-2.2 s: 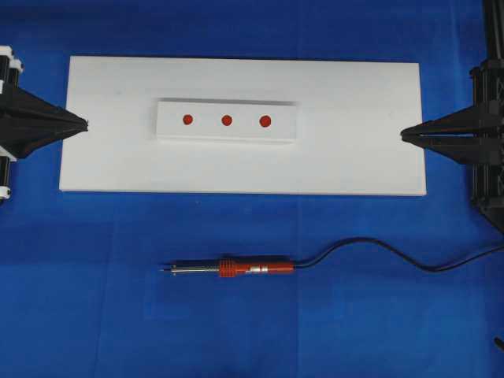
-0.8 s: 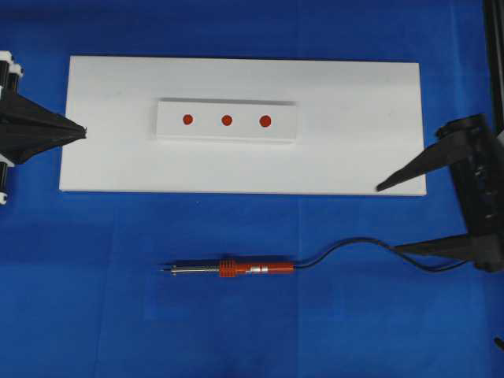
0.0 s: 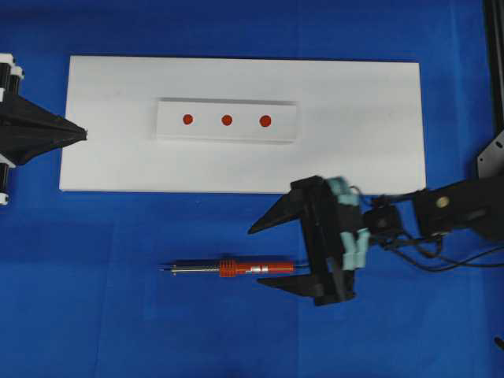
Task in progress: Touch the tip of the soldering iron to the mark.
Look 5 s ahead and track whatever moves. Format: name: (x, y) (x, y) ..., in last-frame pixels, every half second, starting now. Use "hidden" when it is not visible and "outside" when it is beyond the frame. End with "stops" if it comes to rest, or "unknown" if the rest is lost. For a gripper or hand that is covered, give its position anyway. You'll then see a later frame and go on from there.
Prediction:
red-handled soldering iron: (228, 269) (228, 269) (228, 267) (230, 266) (234, 265) (242, 246) (243, 177) (249, 101) (262, 96) (271, 99) (272, 99)
robot's right gripper: (275, 254) (257, 270) (254, 266) (254, 270) (264, 265) (273, 255) (272, 172) (276, 99) (289, 97) (298, 98) (298, 98)

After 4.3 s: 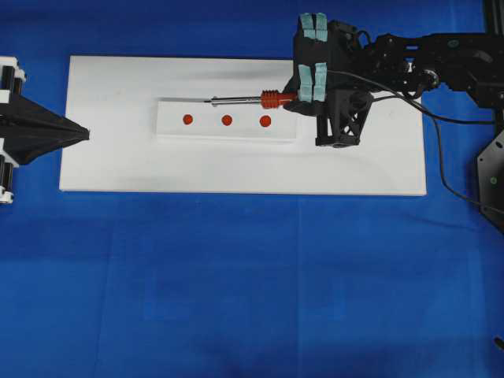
red-handled soldering iron: (271, 99) (272, 99) (272, 99) (261, 108) (252, 114) (251, 115) (251, 115) (251, 115) (253, 109) (257, 98) (270, 93)
robot's right gripper: (297, 98) (297, 98) (297, 98) (283, 107) (273, 114) (273, 114) (273, 114) (273, 114) (275, 116) (283, 94) (294, 91)

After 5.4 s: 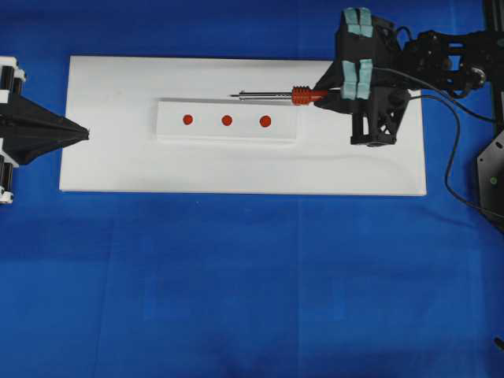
red-handled soldering iron: (302, 95) (303, 95) (302, 101) (301, 106) (296, 117) (290, 117) (288, 117) (289, 116) (290, 110) (292, 103) (297, 96)
robot's right gripper: (328, 95) (330, 94) (330, 94) (328, 98) (319, 116) (311, 116) (310, 116) (310, 116) (310, 117) (318, 101) (324, 94)

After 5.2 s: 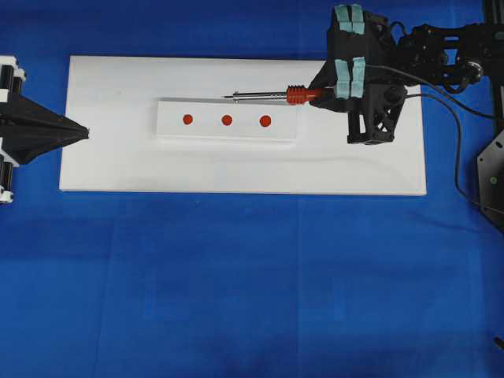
red-handled soldering iron: (297, 95) (324, 98) (334, 99) (344, 101) (332, 109) (331, 119) (330, 120) (330, 120) (330, 120) (332, 103) (337, 102)
robot's right gripper: (324, 93) (352, 96) (375, 95) (374, 97) (356, 109) (354, 118) (354, 120) (354, 120) (354, 120) (358, 103) (363, 94)

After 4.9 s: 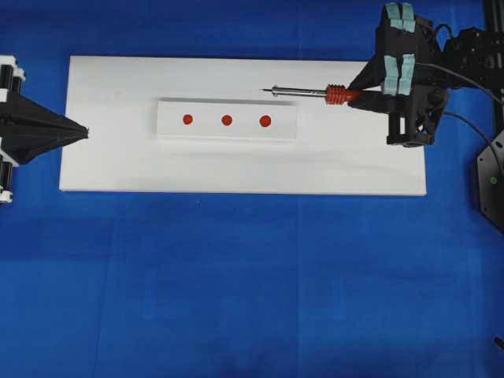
red-handled soldering iron: (337, 94) (339, 130) (339, 233) (313, 246) (236, 249) (215, 257) (217, 273) stops
robot's right gripper: (363, 94) (366, 131) (369, 227) (350, 242) (254, 248) (239, 252) (239, 274) (239, 273) (238, 275) (246, 271) (245, 208)

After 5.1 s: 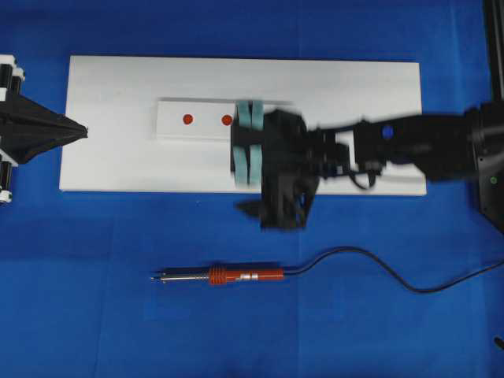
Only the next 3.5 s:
robot's right gripper: (245, 178) (265, 127) (376, 116) (441, 124) (438, 135) stops

